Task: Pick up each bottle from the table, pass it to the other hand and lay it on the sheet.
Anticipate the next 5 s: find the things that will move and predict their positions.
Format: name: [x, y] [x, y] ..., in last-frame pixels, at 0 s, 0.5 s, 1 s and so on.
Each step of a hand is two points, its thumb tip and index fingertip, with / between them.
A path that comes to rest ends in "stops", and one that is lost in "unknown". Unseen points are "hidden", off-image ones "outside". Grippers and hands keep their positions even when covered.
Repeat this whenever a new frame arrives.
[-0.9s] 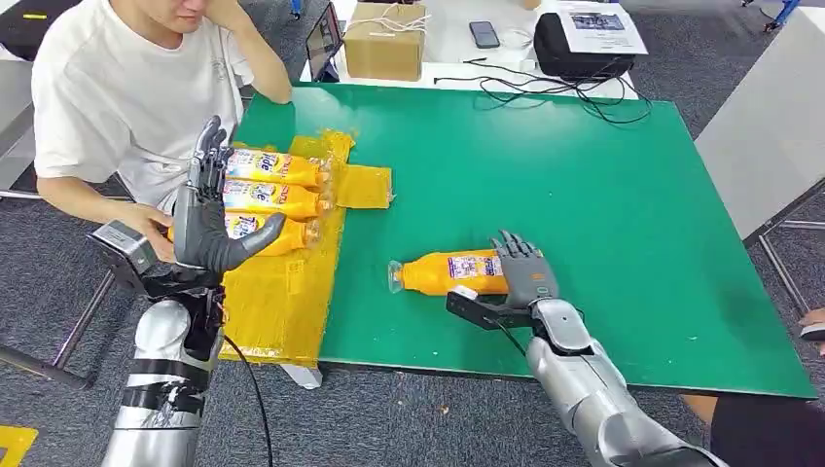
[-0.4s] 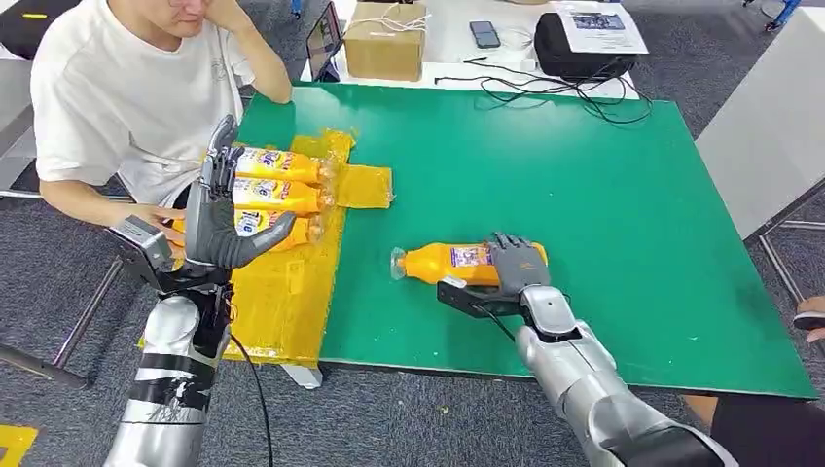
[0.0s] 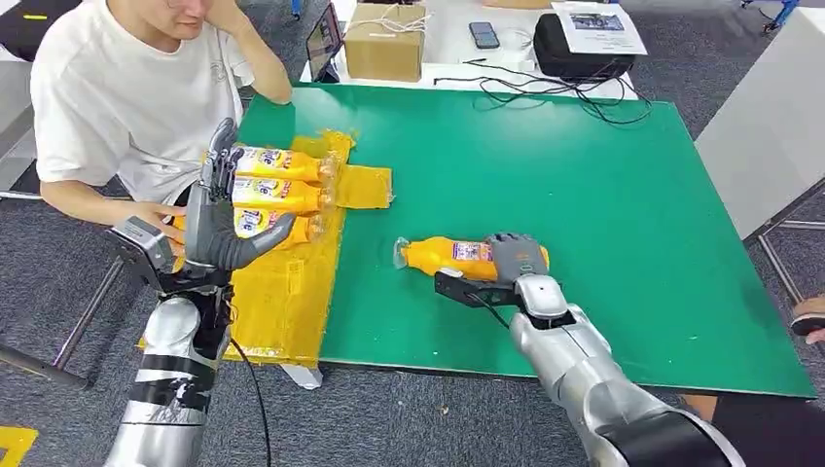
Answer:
orange detergent bottle: [476, 258] [476, 257] [450, 242] [450, 235] [420, 233] [388, 224] [366, 233] [353, 237] [373, 247] [361, 258] [300, 255]
left robot hand: [293, 217]/[229, 119] [289, 218]/[226, 123] [301, 269]/[248, 182] [307, 295]/[258, 213] [366, 328]/[336, 244] [402, 307]/[370, 235] [394, 287]/[350, 226] [387, 273]/[346, 194] [404, 272]/[361, 213] [387, 277]/[349, 228] [318, 276]/[314, 227]
right robot hand: [487, 280]/[489, 239] [490, 277]/[494, 239] [464, 281]/[474, 239] [463, 279]/[476, 236] [436, 283]/[450, 235] [404, 283]/[416, 227] [386, 300]/[396, 233] [377, 298]/[384, 239] [371, 313]/[398, 232] [377, 326]/[405, 234] [408, 328]/[407, 234]
human hand on the left: [188, 212]/[188, 235] [174, 214]/[182, 245] [177, 215]/[179, 237] [217, 139]/[210, 144] [217, 141]/[209, 155] stops
second person's hand: outside outside outside outside outside outside outside outside [476, 1]/[465, 6] [480, 13]/[475, 24] [481, 15]/[477, 28]

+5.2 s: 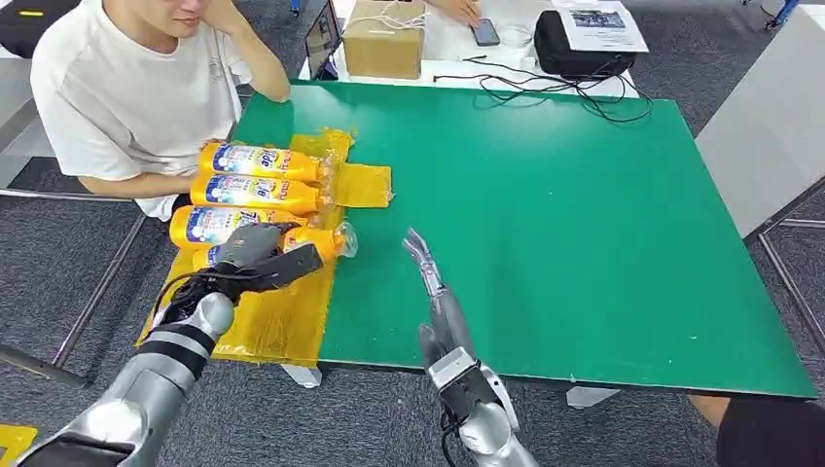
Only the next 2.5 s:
orange detergent bottle: [272, 252] [271, 268] [273, 272] stops
left robot hand: [286, 275]/[298, 226] [281, 294]/[287, 245] [285, 302]/[302, 245] [290, 303]/[314, 238] [298, 275]/[307, 203] [303, 235]/[294, 155]
right robot hand: [423, 328]/[407, 233] [429, 313]/[411, 224] [432, 309]/[415, 226] [434, 307]/[418, 228] [434, 311]/[420, 233] [433, 317]/[421, 240]
human hand on the right: [204, 13]/[201, 0] [202, 14]/[201, 0] [204, 15]/[202, 0] [201, 14]/[199, 2] [191, 10]/[185, 9] [182, 6]/[173, 15]

